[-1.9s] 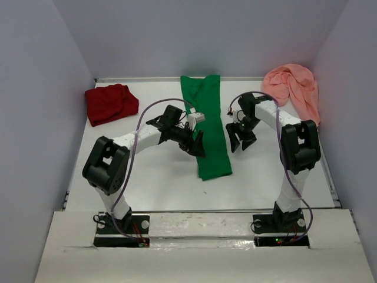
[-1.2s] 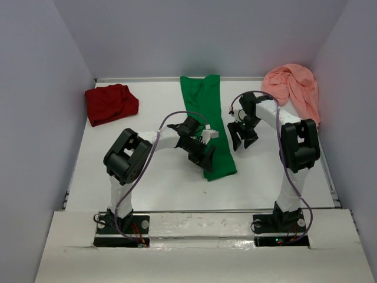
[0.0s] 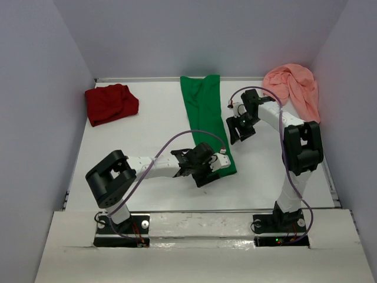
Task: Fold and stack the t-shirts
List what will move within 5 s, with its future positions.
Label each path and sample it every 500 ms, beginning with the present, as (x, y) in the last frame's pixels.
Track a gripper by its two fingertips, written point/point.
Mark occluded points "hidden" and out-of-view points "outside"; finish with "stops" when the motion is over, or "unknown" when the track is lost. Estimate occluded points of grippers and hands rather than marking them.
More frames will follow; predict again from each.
left gripper: (199, 187)/(219, 176) (206, 179)/(226, 165) (207, 183)/(225, 169) (206, 182)/(225, 168) (208, 178)/(219, 169) (210, 173)/(214, 171) stops
right gripper: (232, 144)/(242, 141) (234, 144)/(243, 142) (234, 147)/(244, 144) (235, 146)/(244, 143) (236, 144)/(246, 141) (238, 143)/(247, 140) (241, 162)/(249, 160) (243, 174)/(251, 171) (238, 162)/(246, 159) (237, 169)/(245, 167) (238, 172)/(243, 169)

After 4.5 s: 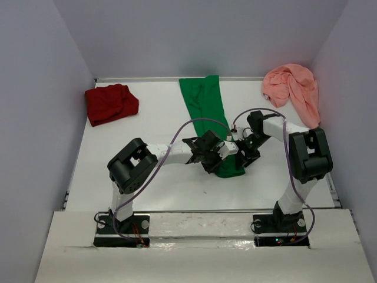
green t-shirt: (211, 124) (211, 124) (210, 123) (208, 119) (205, 113) (205, 110) (205, 108) stops
left gripper: (210, 173)/(214, 171) (210, 173)/(214, 171) (207, 171)/(211, 168) (200, 162)/(204, 159) (192, 151)/(197, 147) (189, 139)/(193, 136) (190, 133)/(196, 123) (192, 133)/(201, 115) (192, 134)/(200, 114) stops
right gripper: (237, 169)/(245, 167) (238, 172)/(243, 169) (238, 168)/(240, 166) (231, 157)/(234, 156) (221, 139)/(223, 138) (216, 127)/(219, 127) (215, 120)/(218, 120) (215, 110)/(218, 117) (213, 99)/(216, 118) (216, 103)/(218, 118) (220, 116)/(221, 119)

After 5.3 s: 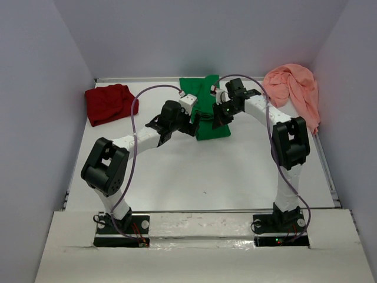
left gripper: (194, 136)/(199, 115) (193, 131)/(197, 110) (193, 132)/(197, 111) (194, 133)/(198, 112) (194, 134)/(199, 113) (195, 135)/(200, 114) (195, 135)/(200, 114) (195, 135)/(200, 113) (196, 137)/(201, 115) (196, 139)/(201, 117) (197, 144)/(203, 123)
right gripper: (213, 127)/(216, 127) (211, 136)/(214, 136) (209, 131)/(211, 131) (209, 128)/(212, 128) (210, 125)/(213, 125) (210, 121)/(213, 121) (210, 116)/(213, 116) (209, 112)/(212, 112) (205, 93)/(209, 106) (206, 90)/(211, 108) (213, 89)/(219, 110)

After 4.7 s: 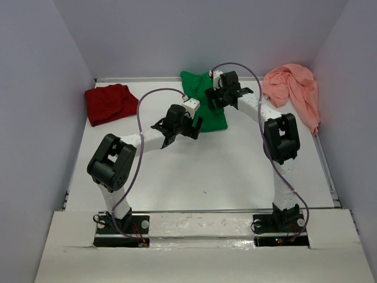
green t-shirt: (204, 101) (204, 101) (204, 101) (204, 101) (204, 101) (204, 101) (204, 101) (204, 102) (202, 104) (199, 108) (194, 107)
left gripper: (196, 139)/(201, 118) (198, 143)/(204, 122) (200, 140)/(206, 120) (202, 138)/(208, 117) (199, 130)/(203, 109) (198, 132)/(201, 110) (200, 132)/(203, 111) (199, 131)/(202, 117) (195, 133)/(199, 128) (190, 132)/(195, 128) (183, 118)/(189, 113)
right gripper: (207, 91)/(212, 110) (214, 93)/(220, 113) (219, 103)/(225, 123) (223, 113)/(229, 133) (221, 108)/(226, 129) (220, 108)/(224, 129) (219, 109)/(222, 129) (221, 114)/(223, 128) (223, 122)/(224, 126) (221, 117)/(223, 121) (216, 106)/(217, 109)

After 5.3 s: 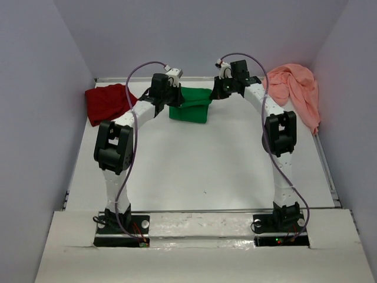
left gripper: (179, 106)/(184, 101) (179, 101)/(182, 80) (172, 104)/(174, 84) (168, 100)/(168, 78) (171, 111)/(172, 90) (173, 112)/(175, 99) (174, 112)/(176, 106) (175, 116)/(177, 108) (181, 115)/(183, 99) (185, 113)/(187, 93) (185, 106)/(187, 86)
right gripper: (210, 97)/(211, 100) (208, 82)/(207, 102) (207, 96)/(207, 113) (210, 107)/(210, 111) (205, 99)/(206, 103) (200, 96)/(202, 100) (198, 95)/(200, 99) (197, 77)/(198, 91) (199, 76)/(202, 98) (200, 89)/(205, 111) (193, 89)/(198, 108)

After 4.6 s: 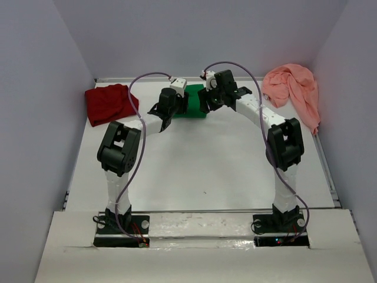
green t-shirt: (189, 101) (189, 101) (189, 102) (189, 108) (188, 113) (187, 114) (187, 114) (187, 114) (188, 114) (189, 114) (191, 113)
left gripper: (185, 113)/(187, 93) (185, 104)/(187, 84) (188, 96)/(191, 80) (185, 102)/(188, 84) (181, 103)/(184, 83) (172, 88)/(172, 65) (175, 107)/(177, 85) (174, 115)/(175, 93) (172, 120)/(172, 98) (178, 124)/(175, 102) (180, 122)/(176, 99)
right gripper: (200, 91)/(204, 113) (191, 88)/(196, 107) (193, 88)/(194, 108) (193, 92)/(196, 113) (195, 94)/(198, 116) (198, 91)/(201, 112) (194, 93)/(199, 114) stops

